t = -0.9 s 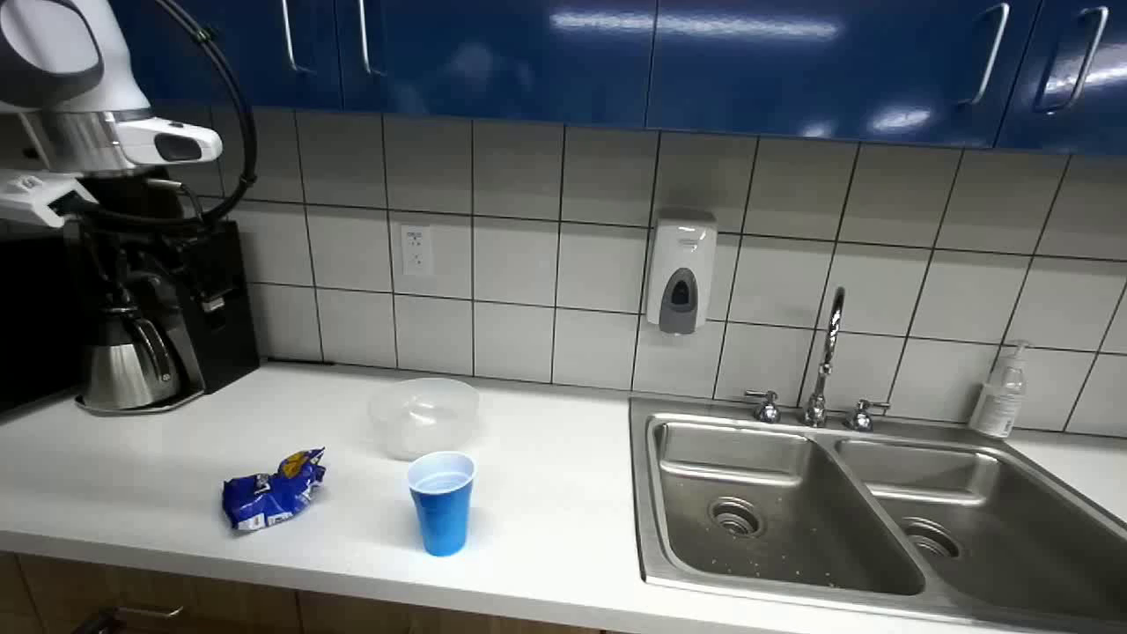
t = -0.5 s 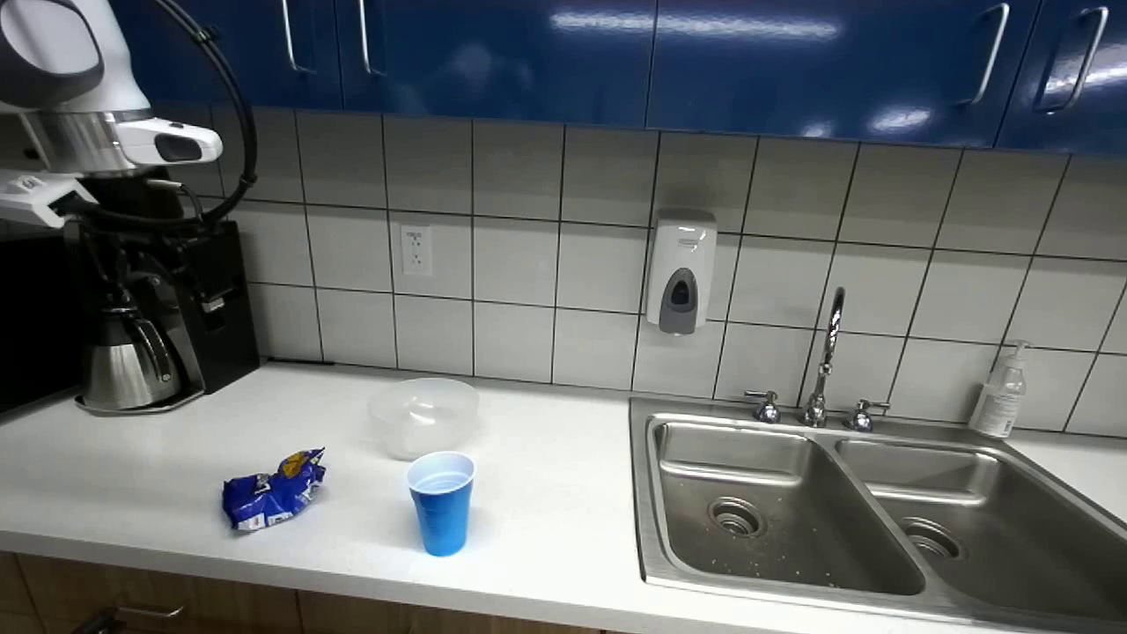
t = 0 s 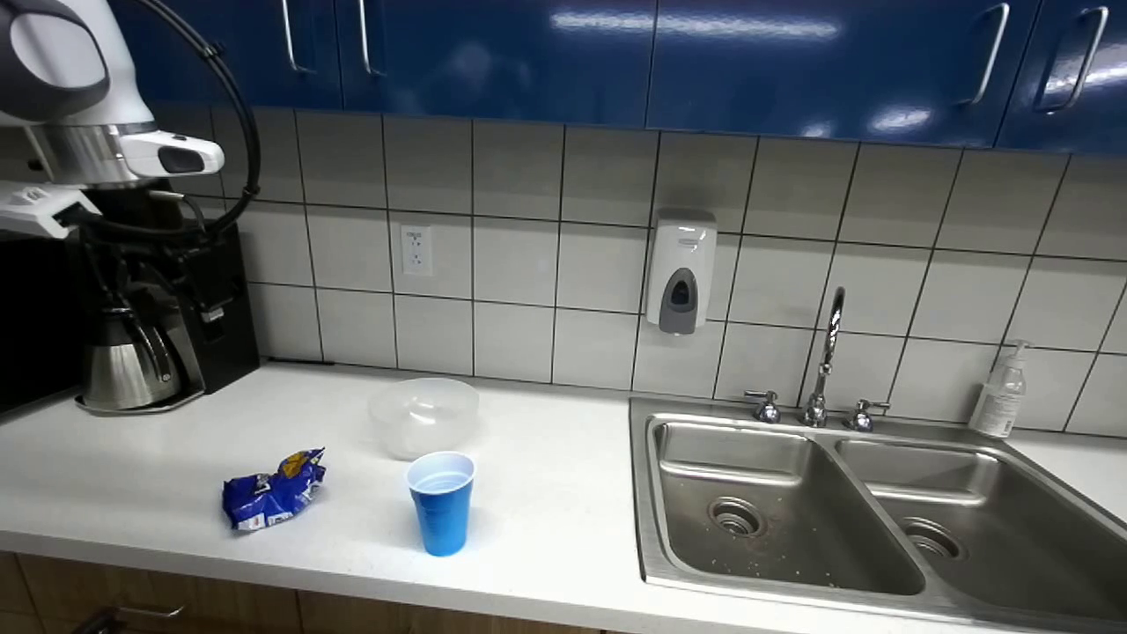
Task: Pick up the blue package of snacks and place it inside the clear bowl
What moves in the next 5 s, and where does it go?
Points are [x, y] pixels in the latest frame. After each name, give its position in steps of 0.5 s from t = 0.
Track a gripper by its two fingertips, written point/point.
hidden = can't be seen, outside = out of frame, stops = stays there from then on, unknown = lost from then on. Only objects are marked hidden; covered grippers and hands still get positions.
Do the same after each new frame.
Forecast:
gripper: [217, 336]/[155, 326] [218, 379]/[159, 371] [246, 421]/[196, 417] [270, 446]/[225, 441] [284, 464]/[242, 459] [286, 473]/[245, 467] [285, 482]/[246, 475] [289, 485]/[252, 477] [289, 486]/[252, 478] [294, 485]/[257, 476] [287, 489]/[265, 483]

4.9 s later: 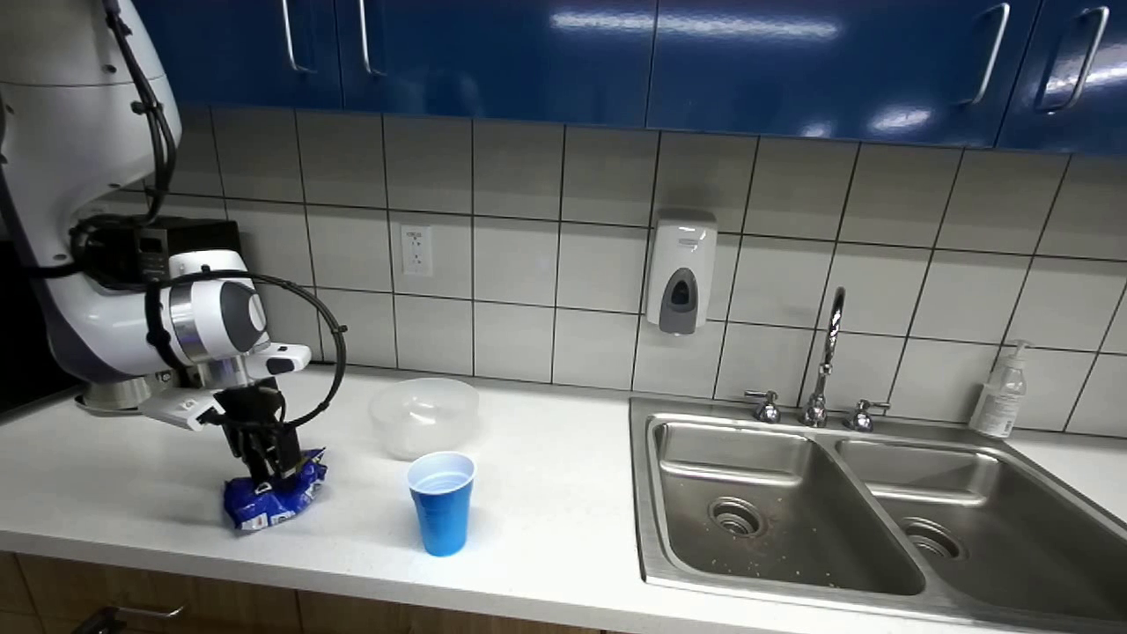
blue snack package: [275, 493] [278, 489] [278, 486] [296, 451] [314, 417] [335, 388] [365, 389] [401, 405] [437, 421] stops
gripper: [290, 488]/[262, 481] [282, 477]/[275, 475] [279, 469]/[279, 469] [294, 456]/[293, 456] [317, 406]/[317, 406] [331, 373]/[331, 373] [379, 363]/[379, 363] [432, 384]/[432, 384] [439, 399]/[437, 397] [424, 398]/[417, 386] [391, 397]/[376, 382]

